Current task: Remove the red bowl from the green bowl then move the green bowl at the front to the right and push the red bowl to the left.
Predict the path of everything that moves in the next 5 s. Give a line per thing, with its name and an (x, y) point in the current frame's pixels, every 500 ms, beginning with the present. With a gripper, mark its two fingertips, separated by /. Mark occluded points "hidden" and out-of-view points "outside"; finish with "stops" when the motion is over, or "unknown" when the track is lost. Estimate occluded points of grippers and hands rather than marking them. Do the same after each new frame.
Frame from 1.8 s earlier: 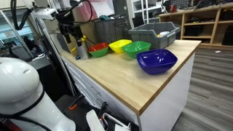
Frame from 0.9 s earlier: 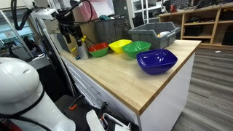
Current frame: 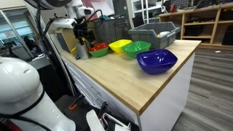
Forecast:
gripper: (93, 47)/(83, 45) (99, 51)/(90, 49) (102, 53)/(94, 51) (104, 48)/(97, 45) (108, 47)/(101, 45) (107, 47)/(103, 45) (107, 46)/(106, 46) (107, 46)/(107, 46) (106, 44)/(106, 44) (103, 37)/(103, 37) (98, 29)/(98, 29)

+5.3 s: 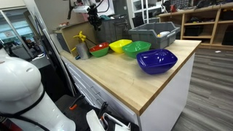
red bowl: (99, 49) (99, 49) (99, 49) (99, 49) (99, 49) (98, 49) (97, 47) (96, 45) (95, 43) (95, 47) (101, 52)
gripper: (100, 30)/(96, 30) (103, 38)/(96, 37) (108, 46)/(101, 45) (106, 45)/(99, 43) (109, 46)/(103, 44) (107, 47)/(105, 46) (106, 45)/(106, 45) (106, 43)/(105, 43) (104, 38)/(104, 38) (107, 41)/(106, 41) (114, 46)/(114, 46)

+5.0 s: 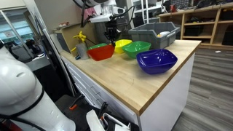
red bowl: (101, 52) (109, 58) (112, 61) (115, 65) stops
gripper: (114, 46)/(114, 46) (123, 50)/(122, 50) (127, 54)/(127, 54) (131, 54)/(126, 53) (123, 47)/(113, 46) (113, 50)/(107, 47) (108, 52)/(104, 48) (103, 49)/(99, 45) (105, 52)/(101, 48) (103, 52)/(100, 47) (104, 53)/(103, 51)

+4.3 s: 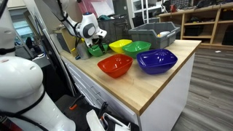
green bowl: (98, 50) (98, 51) (99, 51) (100, 52) (104, 53) (107, 55) stops
gripper: (104, 53)/(101, 48) (103, 53)/(101, 50) (105, 53)/(105, 52) (105, 54)/(105, 54) (110, 55)/(110, 55) (116, 58)/(114, 57) (113, 58)/(109, 55) (105, 53)/(100, 49) (102, 53)/(98, 50) (115, 55)/(112, 54) (119, 62)/(119, 62)

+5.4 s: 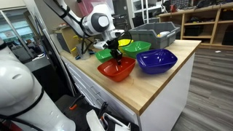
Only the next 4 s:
red bowl: (116, 68) (116, 67) (117, 66) (117, 65) (117, 64) stops
gripper: (120, 64)/(120, 64) (120, 62)/(120, 62) (121, 60)/(121, 60) (123, 57)/(123, 57) (116, 52)/(112, 54) (110, 42)/(103, 46) (102, 45)/(95, 46) (93, 40)/(87, 40) (90, 35)/(83, 36)

